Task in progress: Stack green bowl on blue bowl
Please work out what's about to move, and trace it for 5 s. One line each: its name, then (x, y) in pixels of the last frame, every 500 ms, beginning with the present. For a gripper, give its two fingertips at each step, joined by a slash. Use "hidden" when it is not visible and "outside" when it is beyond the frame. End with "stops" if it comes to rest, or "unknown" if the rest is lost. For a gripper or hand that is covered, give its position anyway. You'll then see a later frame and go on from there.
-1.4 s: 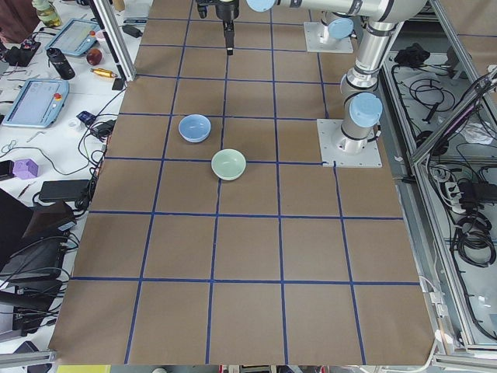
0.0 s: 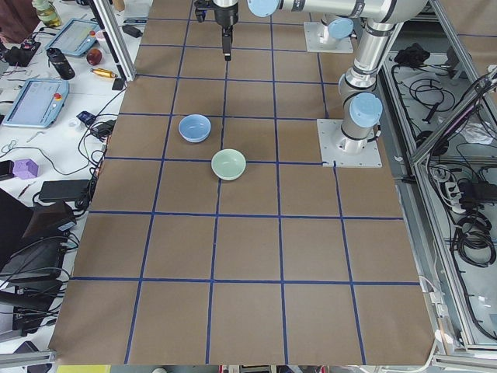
green bowl: (228, 165) (228, 165) (228, 165) (228, 165) (228, 165) (228, 165) (222, 153) (214, 138) (207, 122) (196, 124) (195, 125)
black robot gripper: (228, 61)/(228, 54) (227, 99)/(228, 91) (226, 137)/(227, 129) (226, 170)/(226, 161) (224, 184)/(225, 175) (226, 184)/(227, 178) (220, 171)/(221, 166) (211, 155)/(212, 151) (202, 139)/(203, 135) (191, 141)/(192, 137) (190, 140)/(191, 136)

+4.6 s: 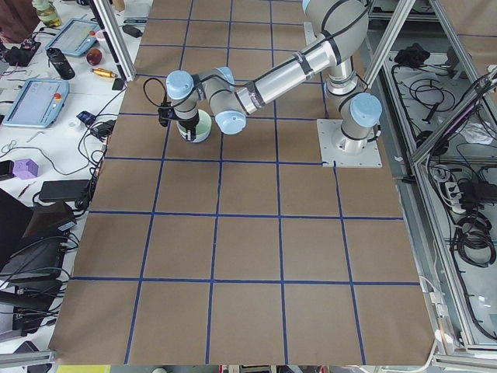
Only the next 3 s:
black robot gripper: (190, 141)/(191, 137) (190, 140)/(191, 136) (190, 140)/(191, 136) (193, 130)/(193, 125) (197, 112)/(197, 105) (206, 89)/(205, 81) (221, 64)/(221, 57)

